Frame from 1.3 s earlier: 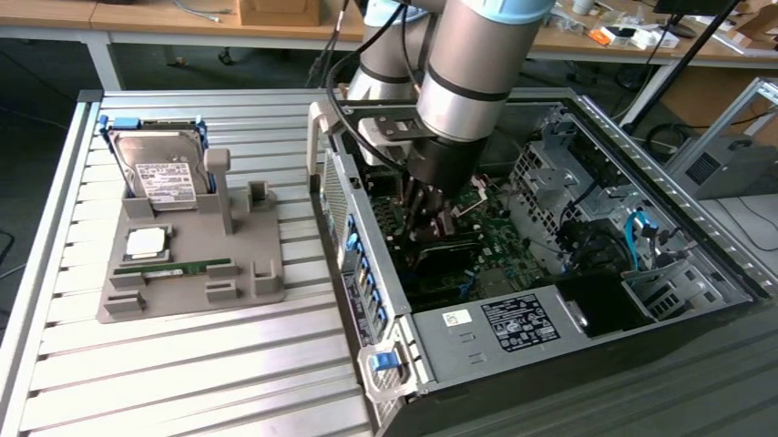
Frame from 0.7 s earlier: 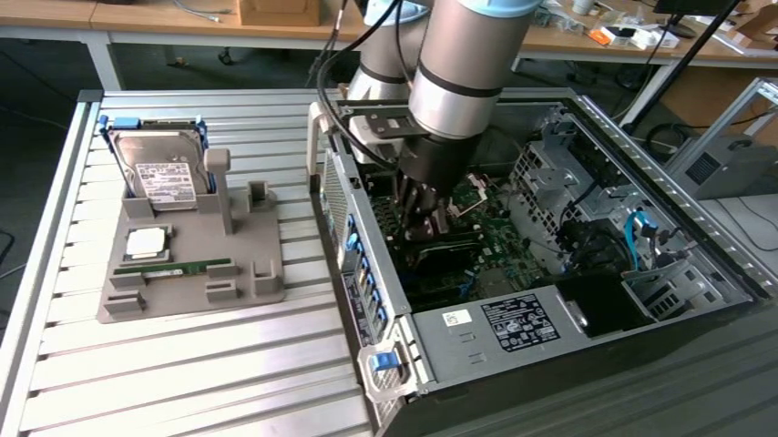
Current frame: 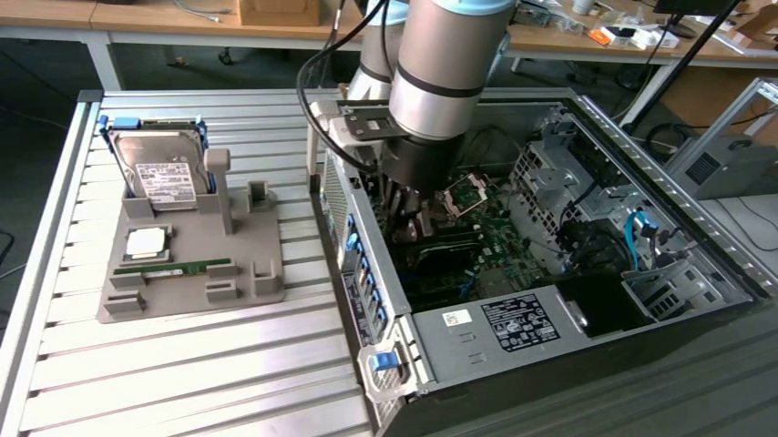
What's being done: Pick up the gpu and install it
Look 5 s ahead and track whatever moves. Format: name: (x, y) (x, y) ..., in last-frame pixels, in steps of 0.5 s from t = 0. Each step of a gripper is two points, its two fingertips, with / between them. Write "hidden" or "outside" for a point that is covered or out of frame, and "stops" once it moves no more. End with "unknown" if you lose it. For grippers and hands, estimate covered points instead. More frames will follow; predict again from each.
gripper: (390, 246)/(390, 246) (385, 247)/(385, 247) (382, 247)/(383, 247) (379, 247)/(379, 248) (375, 248)/(375, 248) (375, 249)/(375, 249) (377, 249)/(377, 250) (383, 249)/(383, 250) (388, 250)/(388, 250) (394, 250)/(394, 250) (397, 250)/(397, 251)

